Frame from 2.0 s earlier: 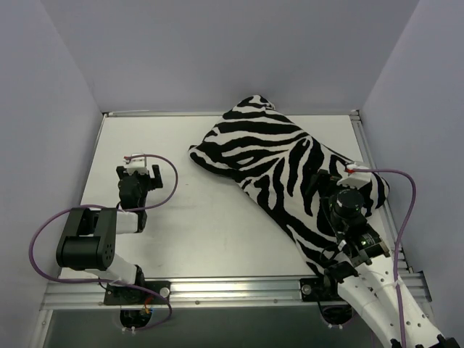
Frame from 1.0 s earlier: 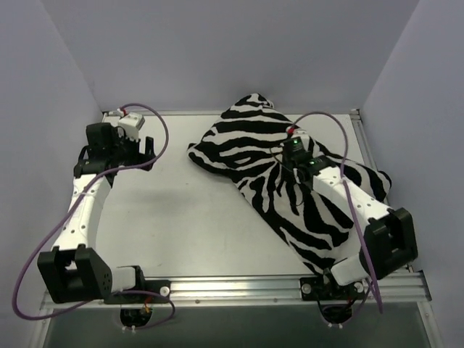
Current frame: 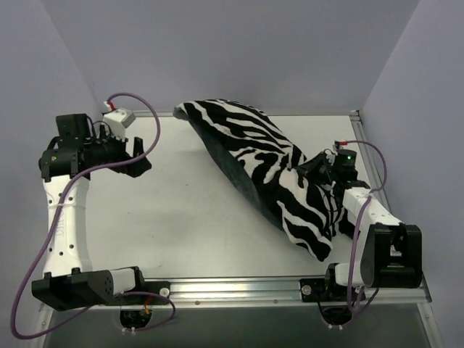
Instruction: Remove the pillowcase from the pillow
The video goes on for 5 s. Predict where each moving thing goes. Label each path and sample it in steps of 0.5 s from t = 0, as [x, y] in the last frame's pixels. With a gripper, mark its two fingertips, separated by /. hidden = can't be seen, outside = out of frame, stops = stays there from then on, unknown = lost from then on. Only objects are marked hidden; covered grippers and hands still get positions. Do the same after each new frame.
zebra and grey pillowcase: [270, 170] [270, 168] [275, 167] [259, 171] [196, 187] [202, 196] [189, 176] [206, 174] [241, 187] [247, 194] [238, 186]
white pillow: hidden hidden hidden hidden hidden hidden hidden [209, 174] [241, 187] [245, 193] [237, 185]
robot's left gripper: [132, 156]/[153, 165] [206, 167]/[218, 186] [240, 151]/[232, 173] [241, 154]/[241, 154] [216, 132]/[216, 132] [192, 147]/[192, 147] [174, 134]/[174, 134] [181, 137]/[181, 137] [188, 167]/[202, 177] [195, 150]/[210, 168] [217, 172]/[217, 172]
robot's right gripper: [293, 170]/[294, 172] [294, 166]/[295, 168] [293, 167]/[294, 168] [294, 157]/[305, 166] [232, 176]/[244, 180] [293, 141]/[309, 149] [255, 188]/[276, 193] [271, 167]/[273, 167] [228, 103]/[246, 107] [292, 151]/[316, 158] [283, 189]/[285, 189]

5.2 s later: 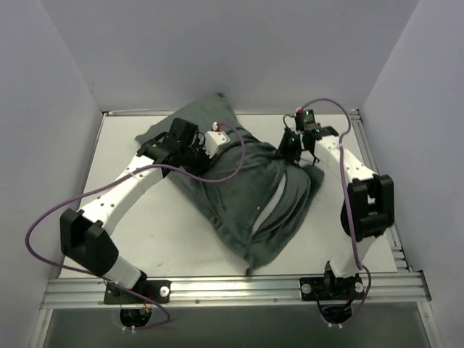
zebra and grey pillowcase: [233, 181] [197, 170] [194, 170] [193, 169] [187, 170] [181, 170] [182, 167] [183, 163] [178, 169] [165, 179] [163, 179]
white pillow: [233, 181] [199, 170] [197, 169] [196, 169] [190, 170] [183, 170] [185, 167] [189, 163] [184, 168] [170, 178] [169, 178]
robot's left gripper: [208, 172]/[208, 172] [200, 142]/[215, 164] [243, 157]/[252, 173] [221, 166]/[221, 166] [211, 157]/[218, 182] [241, 185]/[242, 210] [235, 186]/[235, 186] [218, 185]/[218, 185] [209, 192]/[209, 192] [204, 192]/[204, 192] [202, 192]/[202, 192]
robot's right gripper: [273, 159]/[275, 160] [263, 128]/[279, 134] [269, 164]/[279, 168] [285, 176]/[286, 177] [249, 196]/[251, 197] [251, 196]/[252, 197] [263, 189]/[264, 190] [268, 158]/[269, 160] [279, 161]/[290, 167] [253, 159]/[267, 162] [246, 183]/[250, 184]

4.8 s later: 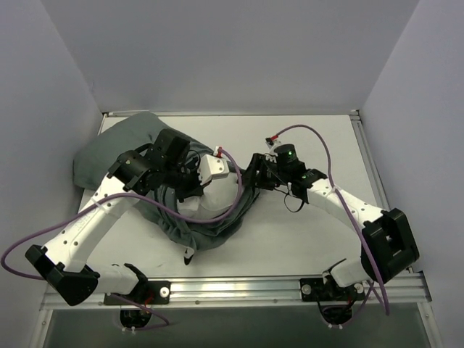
zebra and grey pillowcase: [163, 179] [164, 179] [163, 180] [158, 173] [158, 173] [154, 175] [154, 179] [153, 182] [152, 184] [158, 182] [147, 180]
white pillow: [167, 178] [171, 178] [188, 170] [174, 167] [169, 169] [164, 172] [164, 176] [162, 179] [161, 181] [170, 178] [160, 177]
robot's left gripper: [203, 193]/[203, 193] [200, 191]/[200, 191] [208, 154]/[208, 154] [220, 163]/[220, 163] [231, 169]/[231, 169] [233, 173]/[233, 173] [225, 166]/[236, 184] [191, 151]/[207, 169] [204, 158]/[220, 175] [211, 167]/[211, 167] [194, 161]/[194, 161]
robot's right gripper: [239, 181]/[249, 183] [261, 188]/[262, 189] [253, 182]/[256, 184] [280, 146]/[296, 159] [248, 160]/[259, 181] [227, 161]/[235, 183] [222, 169]/[223, 171] [231, 171]/[234, 172] [226, 176]/[228, 177] [235, 167]/[237, 169] [257, 141]/[258, 142]

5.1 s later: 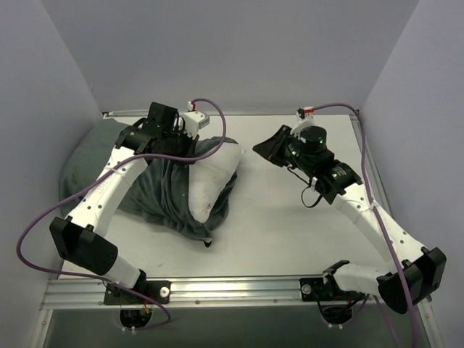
zebra and grey pillowcase: [144, 180] [144, 180] [142, 180] [144, 180] [174, 184] [163, 192] [152, 190] [152, 191] [152, 187] [151, 183] [154, 175]
white pillow: [157, 177] [157, 177] [154, 177] [156, 177] [195, 174] [195, 177] [183, 175] [183, 176] [178, 165] [173, 154] [175, 141]
robot's left gripper: [195, 161]/[195, 161] [198, 163]/[198, 163] [201, 165]/[201, 165] [196, 162]/[199, 164] [190, 154]/[190, 154] [172, 167]/[172, 167] [168, 166]/[168, 166] [173, 168]/[173, 168] [172, 164]/[178, 168] [176, 136]/[192, 154] [141, 170]/[160, 192]
robot's right gripper: [253, 148]/[256, 149] [206, 178]/[224, 188] [193, 184]/[204, 191] [203, 185]/[205, 187] [242, 162]/[245, 164] [308, 104]/[309, 105] [247, 167]/[267, 175] [222, 175]/[241, 180] [212, 171]/[214, 172] [195, 137]/[198, 138] [192, 104]/[195, 106]

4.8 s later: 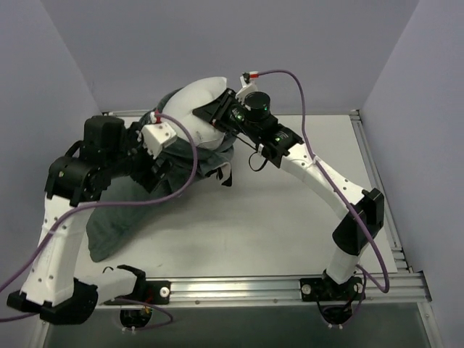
zebra and grey pillowcase: [154, 180] [154, 167] [154, 166] [162, 159] [189, 159] [187, 170] [182, 176] [172, 176] [166, 176] [159, 164] [164, 172]
white pillow: [174, 145] [176, 135] [177, 132] [188, 132] [238, 146] [217, 192] [201, 221] [199, 221] [197, 221] [189, 209] [206, 200]
robot's left gripper: [150, 153]/[169, 176] [144, 187]/[162, 207] [179, 169]/[196, 189] [178, 169]/[178, 169] [146, 176]/[146, 176] [126, 193]/[126, 193] [129, 177]/[146, 195] [208, 175]/[213, 201] [217, 186]/[219, 197] [217, 172]/[217, 172] [187, 142]/[187, 142]
robot's right gripper: [194, 111]/[197, 113] [193, 96]/[197, 98] [194, 90]/[198, 93] [205, 86]/[208, 89] [302, 104]/[305, 107] [347, 112]/[349, 114] [240, 179]/[265, 179] [242, 217]/[263, 217] [238, 218]/[258, 219] [225, 217]/[235, 217] [239, 192]/[241, 192]

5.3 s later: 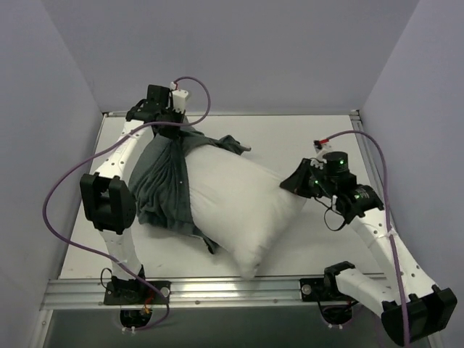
zebra and grey pillowcase: [170, 183] [169, 181] [139, 181] [159, 185] [159, 185] [157, 185] [151, 188] [147, 193] [148, 192] [146, 188] [145, 183]
white pillow: [225, 197] [240, 182] [192, 158] [206, 154] [205, 152] [203, 150] [199, 151] [202, 154] [202, 155] [207, 158] [213, 162]
robot's left gripper: [178, 135]/[178, 135] [162, 142]/[162, 142] [121, 151]/[121, 151] [142, 151]/[142, 151] [143, 152]/[143, 152] [146, 154]/[146, 154] [113, 148]/[135, 151] [90, 198]/[111, 202] [97, 239]/[115, 248] [107, 237]/[107, 237] [45, 194]/[45, 194]
robot's right gripper: [282, 185]/[284, 185] [319, 156]/[321, 158] [317, 151]/[336, 159] [256, 151]/[278, 158] [258, 139]/[276, 147] [226, 141]/[237, 148] [236, 144]/[238, 145] [239, 146]/[242, 147] [240, 148]/[243, 149] [246, 146]/[248, 148] [352, 138]/[353, 139]

